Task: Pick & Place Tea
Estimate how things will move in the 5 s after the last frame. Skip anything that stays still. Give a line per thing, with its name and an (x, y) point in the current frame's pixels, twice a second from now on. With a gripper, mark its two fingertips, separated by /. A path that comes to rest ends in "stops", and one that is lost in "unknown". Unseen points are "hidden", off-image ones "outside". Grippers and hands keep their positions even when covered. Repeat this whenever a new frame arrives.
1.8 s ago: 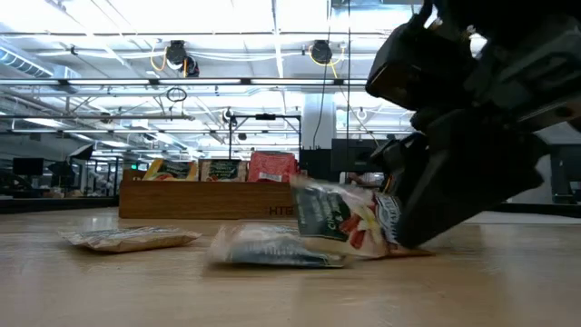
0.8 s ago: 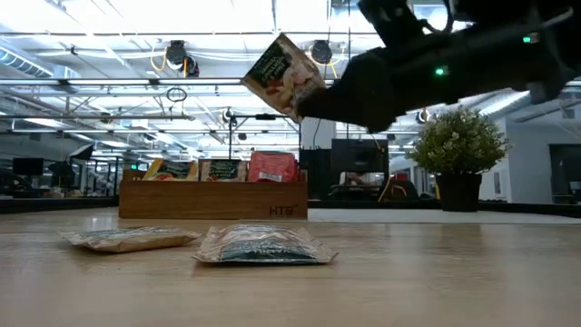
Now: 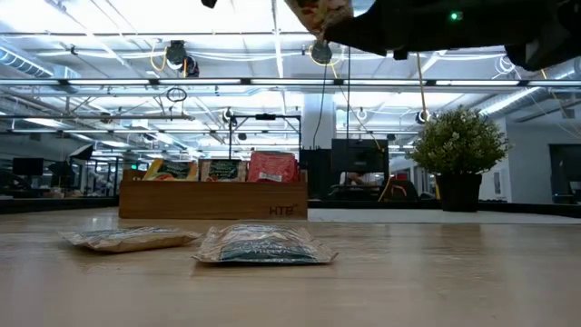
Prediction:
tan and green tea packet: (318, 3) (317, 9) (316, 22) (317, 23) (305, 21) (249, 88) (222, 156) (223, 178) (223, 183) stops
robot's left gripper: outside (290, 18)/(293, 12) (299, 19)/(303, 4) (302, 21)/(307, 7) (305, 19)/(305, 18) (232, 78)/(232, 78) (213, 146)/(213, 146) (219, 172)/(219, 172) (222, 147)/(224, 149) (248, 65)/(252, 57) (250, 51)/(254, 41)
robot's right gripper: (323, 40)/(323, 40) (322, 44)/(322, 44) (321, 61)/(321, 61) (321, 52)/(321, 52) (321, 54)/(321, 54) (321, 78)/(323, 81) (320, 81)/(322, 84) (321, 85)/(323, 87) (321, 90)/(321, 92) (361, 164)/(326, 162) (387, 210)/(315, 212)

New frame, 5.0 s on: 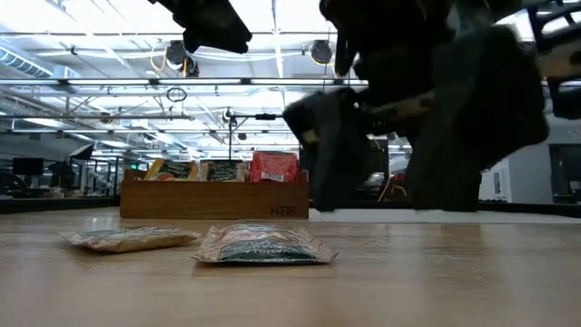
tan and green tea packet: (266, 245) (270, 243) (322, 228) (319, 216) (308, 214) (317, 220) (336, 237) (337, 238) (333, 235) (329, 233) (315, 173)
robot's right gripper: (387, 210)/(315, 212) (280, 244)/(256, 239) (357, 282)/(357, 282) (307, 181)/(307, 181) (305, 184)/(304, 183) (332, 226)/(332, 226) (336, 193)/(336, 193) (379, 210)/(358, 204) (383, 276)/(332, 248) (353, 261)/(350, 259) (283, 110)/(283, 110)

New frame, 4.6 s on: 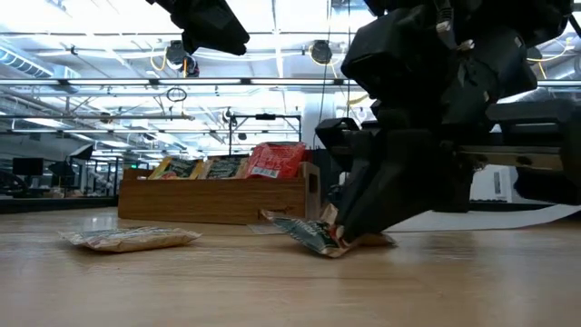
tan and green tea packet: (329, 233) (312, 158) (295, 83) (285, 51) (254, 65) (219, 83) (213, 135) (215, 162) (214, 169) (214, 173) hidden
robot's left gripper: (248, 53)/(251, 43) (249, 52)/(253, 41) (269, 54)/(277, 37) (273, 69)/(282, 53) (260, 63)/(260, 63) (207, 76)/(207, 76) (204, 133)/(204, 133) (206, 158)/(206, 158) (216, 158)/(213, 159) (216, 157)/(211, 159) (225, 122)/(221, 124)
robot's right gripper: (349, 257)/(347, 257) (292, 87)/(292, 87) (298, 70)/(298, 70) (292, 60)/(292, 60) (289, 77)/(290, 77) (296, 124)/(296, 123) (304, 143)/(305, 143) (309, 149)/(309, 148) (308, 150)/(308, 149) (307, 151)/(307, 151) (304, 147)/(304, 146)

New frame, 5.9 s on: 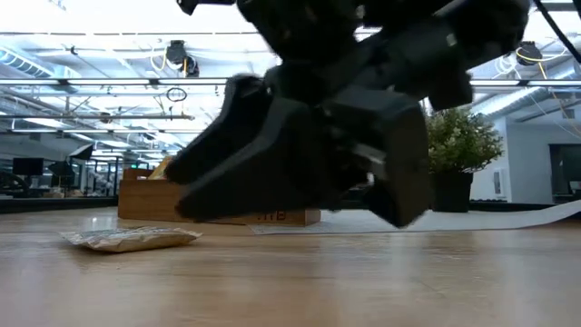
tan and green tea packet: (130, 239) (130, 239) (130, 239) (130, 239) (131, 239) (141, 214) (194, 142) (270, 48) (284, 27) (282, 24) (239, 47)
robot's left gripper: (240, 0)/outside outside outside outside outside outside outside (250, 5)/outside (268, 31)/(274, 9) (275, 26)/(278, 15) (252, 21)/(252, 21)
robot's right gripper: (186, 206)/(176, 177) (190, 139)/(180, 137) (223, 200)/(205, 198) (190, 213)/(172, 189) (187, 262)/(174, 235) (197, 263)/(197, 263) (235, 115)/(235, 115) (293, 54)/(293, 54) (297, 36)/(297, 36) (297, 39)/(297, 39) (296, 60)/(297, 59)

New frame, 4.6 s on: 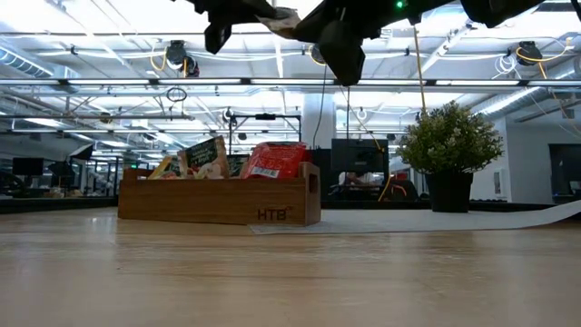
tan and green tea packet: (281, 24) (229, 53) (217, 109) (212, 138) (211, 153) (210, 160) (210, 165) stops
robot's left gripper: (277, 19)/(277, 16) (236, 37)/(236, 37) (218, 100)/(218, 100) (216, 124)/(216, 124) (214, 139)/(213, 139) (219, 156)/(217, 156) (239, 130)/(235, 125) (165, 21)/(150, 3) (106, 8)/outside (137, 51)/(125, 40) (149, 97)/(144, 88)
robot's right gripper: (295, 39)/(295, 39) (297, 66)/(298, 65) (293, 78)/(293, 77) (294, 80)/(294, 80) (294, 80)/(294, 80) (293, 80)/(293, 80) (293, 80)/(293, 80) (362, 44)/(362, 44) (430, 68)/(430, 68) (442, 87)/(442, 88) (442, 89)/(442, 89)

